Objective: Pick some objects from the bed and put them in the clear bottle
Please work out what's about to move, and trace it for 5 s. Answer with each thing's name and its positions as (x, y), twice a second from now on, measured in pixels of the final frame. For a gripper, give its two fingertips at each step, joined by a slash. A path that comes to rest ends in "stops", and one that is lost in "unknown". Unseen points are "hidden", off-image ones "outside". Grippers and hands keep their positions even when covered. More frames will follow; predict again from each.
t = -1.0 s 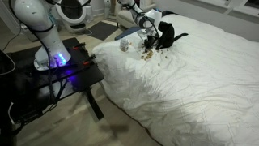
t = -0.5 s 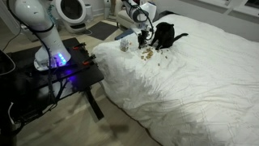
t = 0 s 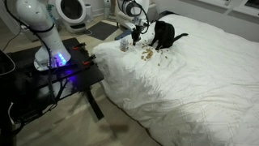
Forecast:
small brown pet treat: (134, 45) (129, 41) (127, 38) (124, 37) (123, 38) (123, 40) (123, 43) (124, 49) stops
gripper: (134, 45)/(134, 45) (130, 40)/(129, 40) (127, 38)/(127, 38) (124, 37)/(124, 37) (123, 38)/(123, 38) (123, 39)/(123, 39) (124, 41)/(123, 40) (126, 41)/(122, 40) (125, 40)/(125, 40) (129, 36)/(129, 36) (134, 34)/(134, 34)

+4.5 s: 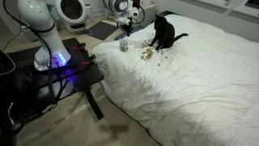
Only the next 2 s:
gripper: (129, 36)/(129, 36) (134, 34)/(134, 34) (138, 37)/(136, 36) (138, 37)/(136, 36) (139, 38)/(133, 35)

